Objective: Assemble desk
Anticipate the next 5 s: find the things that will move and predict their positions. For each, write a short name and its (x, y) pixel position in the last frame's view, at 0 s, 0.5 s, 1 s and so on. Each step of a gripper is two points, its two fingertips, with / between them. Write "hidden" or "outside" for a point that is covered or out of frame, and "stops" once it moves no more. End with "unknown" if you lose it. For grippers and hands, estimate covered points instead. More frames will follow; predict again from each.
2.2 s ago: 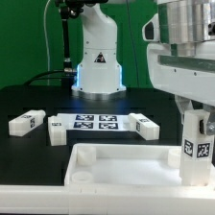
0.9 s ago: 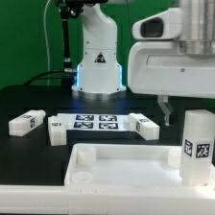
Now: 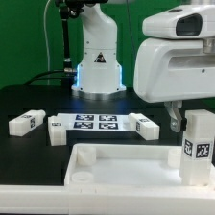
white desk leg with markers: (197, 150) (198, 150) (197, 150) (196, 149) (196, 149) (196, 149) (197, 149) (197, 149) (196, 149) (195, 149) (192, 149)
white desk top with corner sockets: (140, 171) (140, 171) (140, 171) (140, 171) (140, 171) (140, 171) (140, 171) (140, 171) (140, 171) (138, 170) (135, 169)
gripper: (183, 129)/outside (192, 128)/(210, 125) (189, 127)/(210, 126) (186, 126)/(207, 128) (188, 124)/(209, 129) (180, 123)/outside (179, 127)/outside (179, 129)/outside (186, 130)/(211, 126) (190, 129)/(208, 127) (183, 129)/(204, 128)

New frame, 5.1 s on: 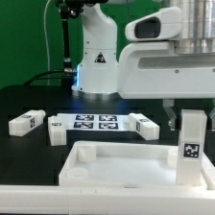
white desk leg with markers: (191, 149) (187, 148) (182, 147) (180, 147) stops
white desk top with corner sockets: (135, 169) (131, 168) (127, 166) stops
gripper: (180, 128)/(201, 129) (168, 127)/(189, 130) (157, 125)/(202, 132) (152, 104)/(196, 107) (153, 105)/(196, 108) (144, 109)/(182, 109) (143, 111)/(181, 111) (150, 117)/(182, 115) (148, 116)/(179, 114) (141, 116)/(170, 113) (139, 120)/(166, 116)

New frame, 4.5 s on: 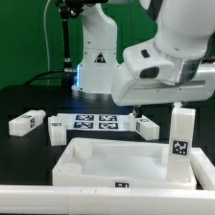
white desk leg with markers: (144, 126) (144, 126) (144, 126) (144, 126) (144, 126) (143, 126) (142, 126) (139, 112) (136, 97) (134, 96) (134, 95)
gripper: (141, 116)/(170, 113) (139, 120)/(166, 116) (138, 124)/(165, 120) (137, 126)/(163, 121) (137, 131)/(163, 127) (138, 134)/(160, 130) (143, 133)/(155, 131) (140, 115)/(152, 112) (137, 105)/(150, 103) (132, 85)/(146, 83) (130, 83)/(145, 81)

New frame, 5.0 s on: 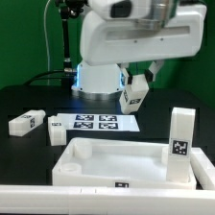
white desk leg with markers: (180, 147) (180, 147) (180, 147) (180, 147) (180, 147) (180, 147) (180, 147) (180, 147) (179, 147) (177, 147) (176, 147)
white desk leg with markers: (134, 95) (125, 95) (114, 97) (103, 103) (89, 107) (71, 114) (71, 121) (71, 127) (71, 132) (72, 133) (72, 134)
gripper: (130, 83)/(145, 81) (115, 78)/(132, 76) (103, 67)/(122, 67) (91, 69)/(110, 70) (77, 70)/(98, 71) (58, 74)/(80, 76) (60, 85)/(81, 87) (60, 90)/(81, 92) (60, 96)/(81, 97) (60, 97)/(80, 99) (53, 96)/(88, 100)

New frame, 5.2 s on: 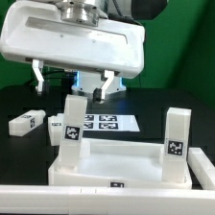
white desk leg with markers: (176, 147) (176, 147) (176, 147) (176, 147) (176, 147) (176, 147) (178, 145) (179, 145) (186, 144) (192, 143) (192, 143)
white desk top with corner sockets: (122, 166) (122, 166) (122, 166) (122, 166) (122, 166) (122, 166) (122, 166) (123, 166) (129, 165) (135, 165) (135, 165)
white desk leg with markers: (73, 134) (73, 134) (73, 134) (73, 134) (73, 134) (73, 134) (72, 135) (73, 135) (78, 135) (83, 135) (84, 136)
gripper: (49, 95)/(92, 101) (49, 87)/(95, 93) (57, 83)/(102, 86) (57, 104)/(102, 102) (50, 103)/(96, 102) (46, 109)/(92, 108) (63, 111)/(83, 111) (64, 111)/(84, 111) (68, 111)/(87, 113) (74, 111)/(86, 114) (79, 111)/(86, 115)

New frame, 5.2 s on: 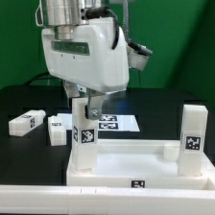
gripper: (77, 110)/(90, 116) (71, 110)/(106, 116) (66, 114)/(110, 114) (64, 117)/(108, 113) (76, 116)/(96, 114) (75, 115)/(95, 115) (76, 115)/(92, 117) (81, 115)/(89, 119) (76, 113)/(98, 120) (68, 115)/(108, 118) (65, 117)/(110, 116)

